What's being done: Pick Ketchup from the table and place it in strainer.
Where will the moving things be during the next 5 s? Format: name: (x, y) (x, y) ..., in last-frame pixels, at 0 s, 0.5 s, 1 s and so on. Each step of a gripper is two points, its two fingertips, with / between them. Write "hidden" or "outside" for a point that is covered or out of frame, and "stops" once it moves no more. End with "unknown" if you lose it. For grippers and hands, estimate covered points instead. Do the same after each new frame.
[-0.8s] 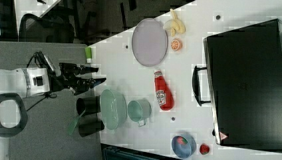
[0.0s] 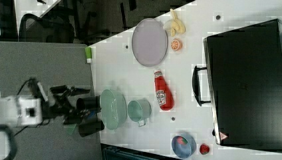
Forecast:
red ketchup bottle: (163, 91) (163, 91) (163, 91) (163, 91) (163, 91) (163, 91) (161, 92) (147, 97) (125, 98) (108, 101) (109, 104)
robot gripper: (89, 91)/(100, 110) (120, 88)/(132, 95) (133, 90)/(144, 94) (147, 91)/(155, 93) (159, 92)/(166, 93) (162, 93)/(170, 94) (161, 95)/(168, 96) (148, 100)/(155, 101) (125, 102)/(132, 103) (107, 105)/(114, 106) (108, 108)/(114, 110)

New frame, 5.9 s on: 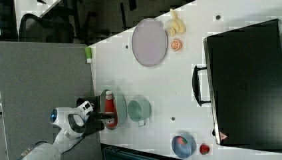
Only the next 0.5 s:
robot gripper: (110, 115)/(115, 116) (105, 113)/(110, 111)

